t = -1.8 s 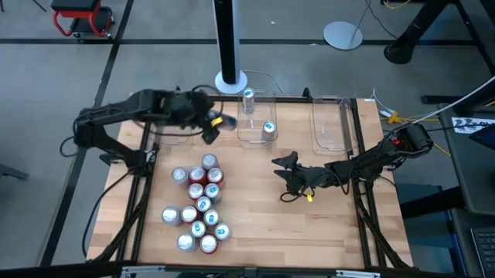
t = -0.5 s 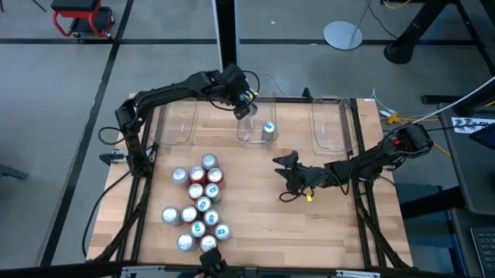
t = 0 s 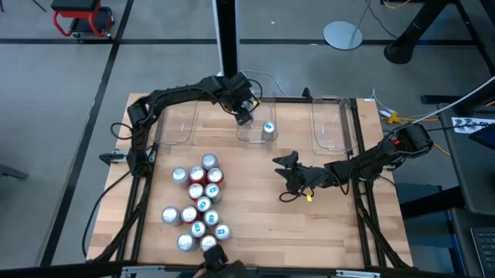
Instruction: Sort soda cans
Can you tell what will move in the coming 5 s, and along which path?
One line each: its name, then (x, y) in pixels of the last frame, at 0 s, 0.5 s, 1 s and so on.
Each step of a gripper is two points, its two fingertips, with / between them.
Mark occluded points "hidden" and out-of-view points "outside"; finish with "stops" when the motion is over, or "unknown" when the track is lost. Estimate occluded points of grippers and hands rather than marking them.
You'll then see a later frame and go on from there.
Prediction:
robot's left gripper: (239, 105)/(245, 114) (238, 105)/(245, 113) (238, 102)/(245, 110) (235, 100)/(243, 108) (235, 100)/(242, 108) (233, 99)/(242, 112) (226, 91)/(236, 106) (219, 119)/(225, 139) (211, 147)/(213, 170) (207, 164)/(215, 185) (207, 175)/(219, 195)

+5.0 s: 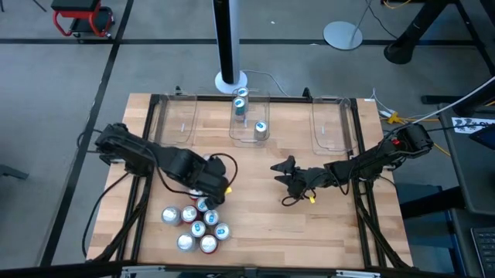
robot's left gripper: (207, 175)/(219, 195) (207, 178)/(219, 197) (209, 183)/(219, 201) (209, 184)/(219, 202) (211, 184)/(218, 198) (210, 185)/(215, 196) (212, 185)/(218, 196) (221, 173)/(226, 186) (232, 134)/(237, 146) (230, 104)/(237, 114) (236, 111)/(241, 121)

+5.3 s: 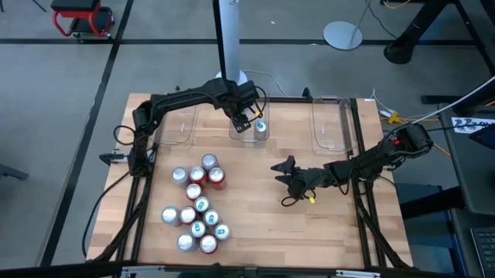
robot's left gripper: (235, 109)/(241, 119) (235, 110)/(240, 119) (234, 111)/(239, 120) (234, 111)/(239, 120) (232, 113)/(237, 123) (227, 108)/(234, 121) (218, 106)/(225, 121) (218, 133)/(224, 150) (209, 165)/(212, 184) (201, 183)/(199, 203) (203, 187)/(200, 207)

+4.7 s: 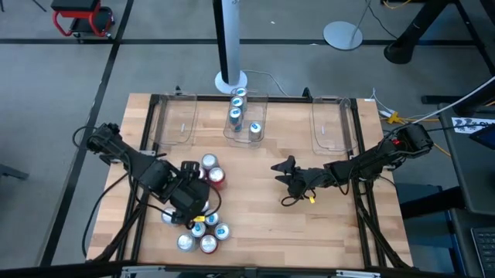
slim silver can: (203, 205) hidden hidden hidden hidden hidden hidden hidden hidden (236, 124) (236, 126)
robot's left gripper: (201, 185)/(198, 205) (205, 189)/(201, 209) (202, 194)/(198, 213) (207, 195)/(202, 213) (207, 198)/(203, 213) (204, 194)/(202, 206) (207, 178)/(205, 192) (220, 153)/(219, 167) (227, 114)/(228, 128) (228, 112)/(229, 124) (231, 115)/(233, 127)

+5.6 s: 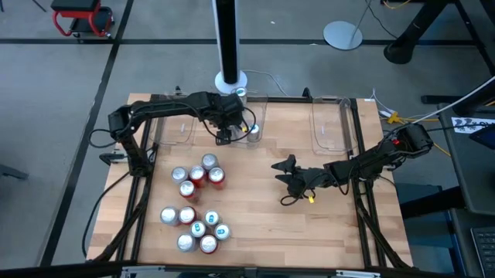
robot's left gripper: (229, 120)/(230, 132) (232, 119)/(233, 132) (227, 114)/(228, 127) (216, 120)/(218, 135) (205, 153)/(207, 168) (199, 176)/(201, 191) (204, 185)/(207, 200) (206, 202)/(207, 218) (213, 203)/(214, 219) (212, 207)/(212, 223) (212, 208)/(212, 224)

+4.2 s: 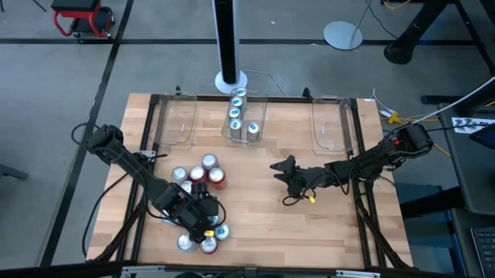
robot's left gripper: (213, 205)/(213, 221) (212, 207)/(212, 224) (213, 206)/(213, 223) (213, 210)/(211, 229) (215, 207)/(213, 230) (215, 207)/(214, 230) (214, 206)/(214, 228) (215, 207)/(214, 223) (215, 205)/(215, 219) (222, 190)/(221, 204) (237, 151)/(238, 166)

